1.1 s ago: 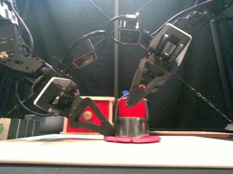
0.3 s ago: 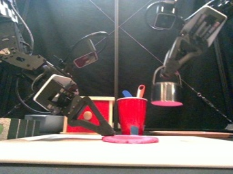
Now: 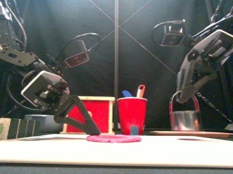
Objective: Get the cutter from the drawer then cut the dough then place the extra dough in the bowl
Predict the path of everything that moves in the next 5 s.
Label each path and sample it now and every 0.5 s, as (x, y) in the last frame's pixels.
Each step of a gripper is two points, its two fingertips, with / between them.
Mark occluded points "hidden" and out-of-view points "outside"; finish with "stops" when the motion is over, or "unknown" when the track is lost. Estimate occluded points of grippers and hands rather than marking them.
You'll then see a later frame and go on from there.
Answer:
round metal cutter with handle: (185, 113) (183, 121) stops
pink dough ring: (114, 138) (113, 137) (112, 138) (112, 138) (112, 138) (115, 119) (114, 73) (76, 67) (52, 85) hidden hidden
left gripper: (99, 135)/(100, 133) (101, 117)/(103, 114) (104, 118)/(108, 114) (108, 132)/(112, 129) (111, 138)/(115, 135) (115, 114)/(118, 112) (112, 62)/(114, 60) (74, 59)/(76, 57) (52, 80)/(54, 79) (48, 100)/(51, 98) (59, 83)/(64, 77)
right gripper: (181, 103)/(177, 101) (183, 111)/(175, 112) (179, 103)/(169, 105) (166, 92)/(161, 91) (162, 88)/(158, 85) (162, 89)/(158, 86) (162, 89)/(158, 86) (162, 89)/(158, 86) (162, 89)/(158, 87) (162, 92)/(158, 89) (157, 88)/(154, 85)

